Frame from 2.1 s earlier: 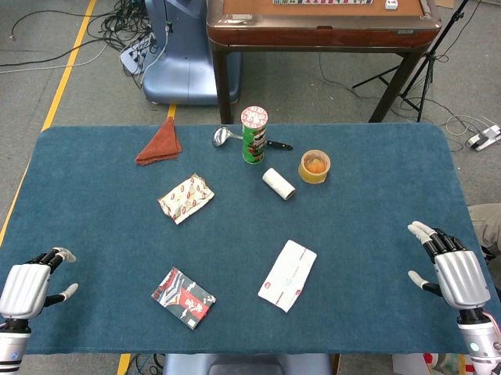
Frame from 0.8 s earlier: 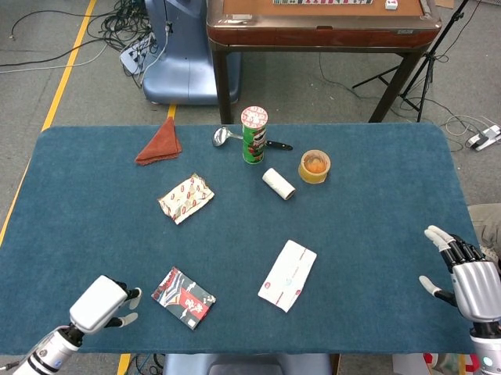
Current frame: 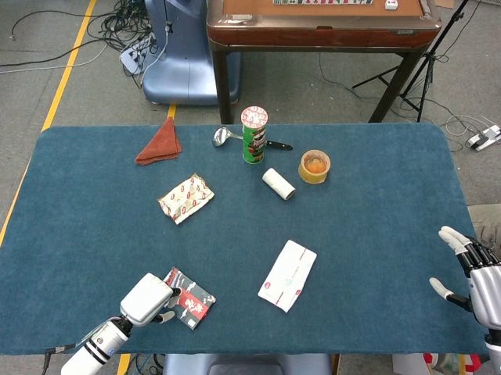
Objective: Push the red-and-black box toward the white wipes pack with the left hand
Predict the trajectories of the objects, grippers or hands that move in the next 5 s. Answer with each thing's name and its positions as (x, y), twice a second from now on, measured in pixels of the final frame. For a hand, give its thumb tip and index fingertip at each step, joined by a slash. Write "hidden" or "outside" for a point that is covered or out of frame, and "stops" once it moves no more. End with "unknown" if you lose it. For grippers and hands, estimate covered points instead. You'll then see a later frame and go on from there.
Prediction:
red-and-black box: (184, 298) (184, 298) (184, 298) (184, 297) (188, 293) (192, 287) (198, 279) (204, 272) (206, 267) stops
left hand: (174, 313)/(170, 306) (171, 317)/(168, 310) (170, 317)/(168, 309) (173, 315)/(171, 307) (177, 311)/(176, 301) (182, 303)/(180, 293) (188, 295)/(186, 286) (194, 287)/(192, 278) (194, 279)/(192, 271) (190, 276)/(188, 269) (191, 285)/(189, 278)
right hand: (431, 280)/(439, 232) (429, 279)/(438, 232) (429, 279)/(438, 232) (431, 279)/(440, 232) (431, 278)/(441, 231) (431, 278)/(441, 231) (432, 278)/(443, 231) (434, 278)/(444, 231) (434, 278)/(445, 231) (435, 277)/(446, 230) (437, 278)/(449, 230)

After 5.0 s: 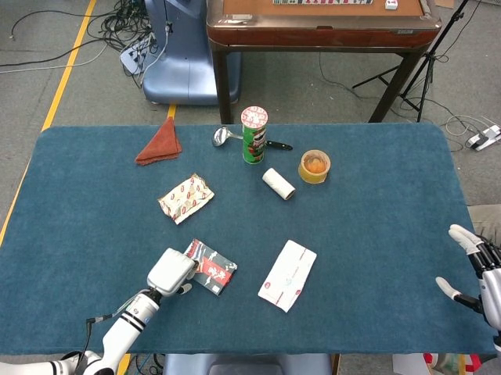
red-and-black box: (206, 267) (206, 267) (210, 262) (216, 257) (222, 252) (228, 248) (235, 244) (239, 242) stops
left hand: (191, 285)/(189, 278) (193, 280)/(190, 271) (196, 273)/(193, 265) (201, 269)/(199, 260) (208, 262)/(205, 253) (217, 259)/(214, 250) (223, 255)/(222, 245) (229, 251)/(228, 243) (234, 250)/(234, 243) (218, 248)/(220, 239) (168, 250)/(166, 237)
right hand: (437, 278)/(449, 230) (436, 277)/(449, 230) (437, 277)/(449, 230) (437, 278)/(450, 230) (439, 278)/(453, 231) (441, 280)/(456, 231) (444, 279)/(460, 231) (450, 278)/(469, 231) (454, 278)/(475, 231) (451, 279)/(472, 232) (439, 277)/(453, 230)

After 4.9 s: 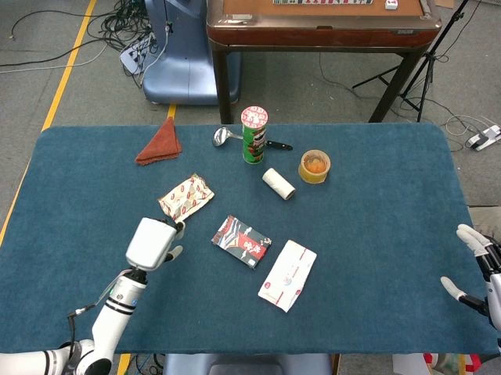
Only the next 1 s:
left hand: (182, 248)/(179, 237) (116, 262)/(115, 237) (82, 289)/(78, 259)
right hand: (441, 278)/(457, 231) (428, 274)/(434, 227) (424, 270)/(427, 223)

